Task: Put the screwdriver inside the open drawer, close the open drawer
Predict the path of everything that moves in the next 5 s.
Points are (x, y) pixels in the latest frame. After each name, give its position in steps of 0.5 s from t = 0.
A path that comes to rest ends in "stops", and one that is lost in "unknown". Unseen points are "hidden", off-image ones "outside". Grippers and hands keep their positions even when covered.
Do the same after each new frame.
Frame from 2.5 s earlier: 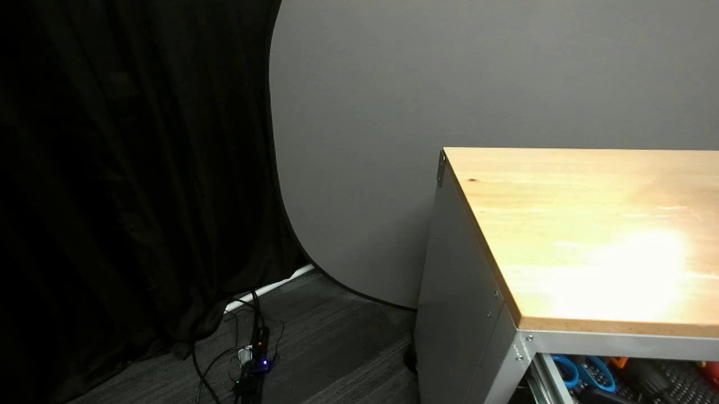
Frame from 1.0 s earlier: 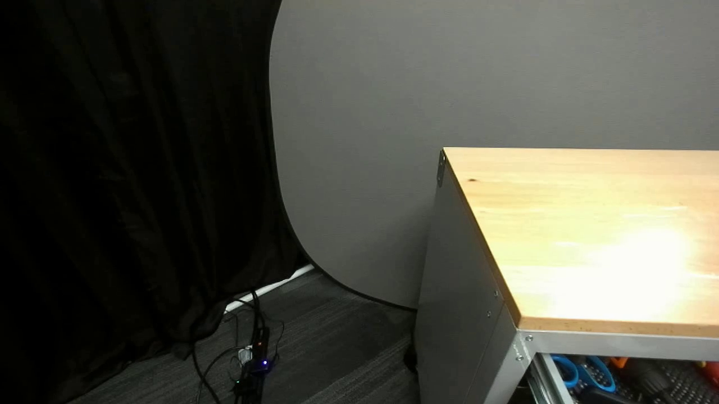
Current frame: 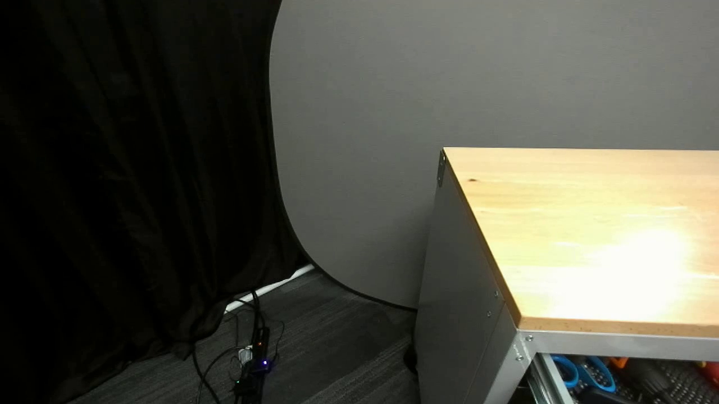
orange-handled screwdriver: hidden hidden hidden hidden hidden hidden hidden hidden hidden (621, 398) (620, 381)

